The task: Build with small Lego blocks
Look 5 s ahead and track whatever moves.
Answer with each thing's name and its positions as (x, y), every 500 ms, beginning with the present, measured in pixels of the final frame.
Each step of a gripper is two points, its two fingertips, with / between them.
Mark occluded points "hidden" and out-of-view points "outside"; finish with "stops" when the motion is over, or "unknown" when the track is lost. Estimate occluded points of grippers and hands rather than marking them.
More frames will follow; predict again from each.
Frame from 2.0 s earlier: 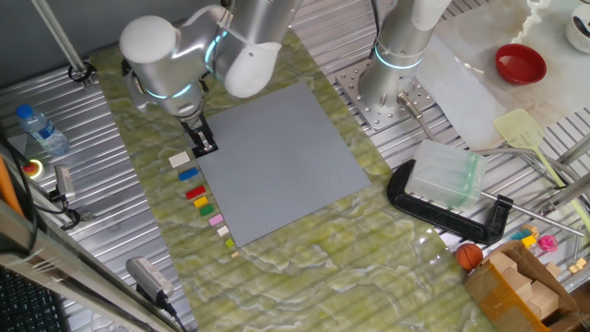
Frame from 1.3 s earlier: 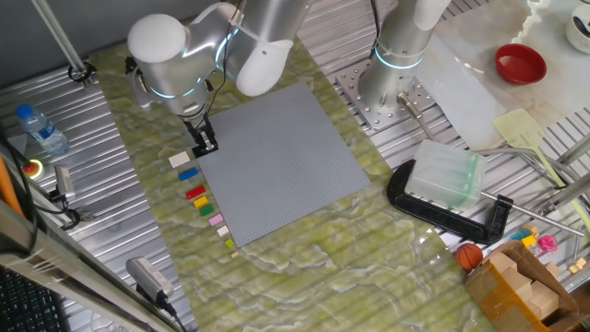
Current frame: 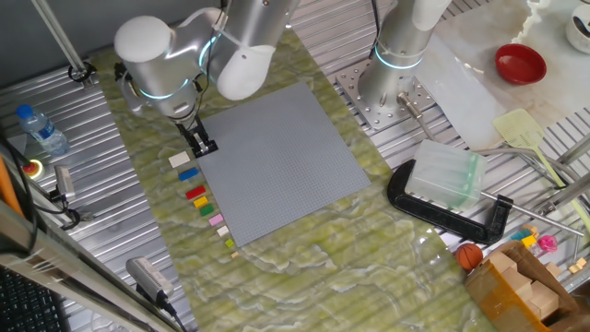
gripper: (204, 150)/(204, 150) (202, 151)/(202, 151) (205, 149)/(205, 149) (208, 147)/(208, 147) (215, 144)/(215, 144) (214, 144)/(214, 144) (212, 144)/(212, 144) (213, 144)/(213, 144) (204, 145)/(204, 145) (199, 149)/(199, 149) (199, 150)/(199, 150)

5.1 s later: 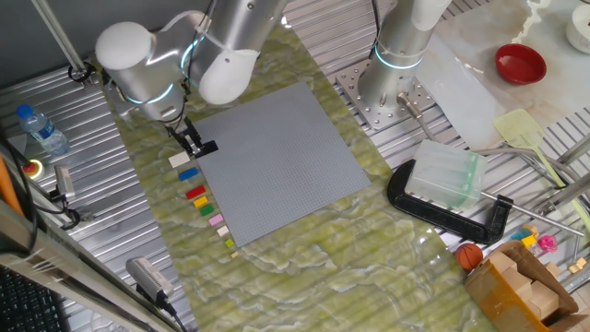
gripper: (198, 151)/(198, 151) (198, 150)/(198, 150) (195, 148)/(195, 148) (183, 142)/(183, 142) (174, 150)/(170, 142) (173, 158)/(167, 146) (171, 160)/(166, 149) (173, 162)/(168, 150) (176, 160)/(173, 153) (177, 162)/(174, 156) (181, 163)/(176, 152)

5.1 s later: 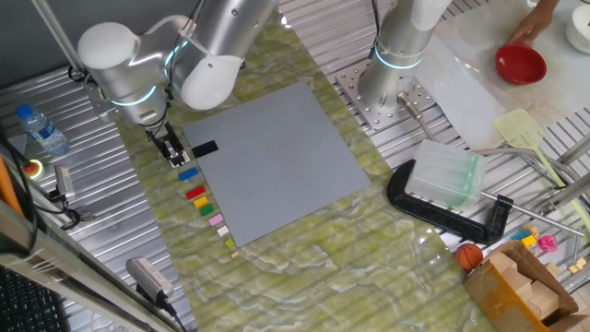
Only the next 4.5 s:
white Lego plate: (179, 160) (179, 160) (179, 160) (179, 160) (178, 159) (182, 153) (192, 145) (201, 143) stops
red bowl: (521, 64) (524, 60) (551, 20) (576, 2) (582, 3) (585, 9) hidden hidden hidden hidden
gripper: (181, 164)/(176, 152) (181, 165)/(176, 154) (181, 166)/(175, 155) (181, 165)/(176, 155) (180, 164)/(176, 156) (183, 158)/(179, 149) (195, 148)/(191, 140) (201, 148)/(197, 140) stops

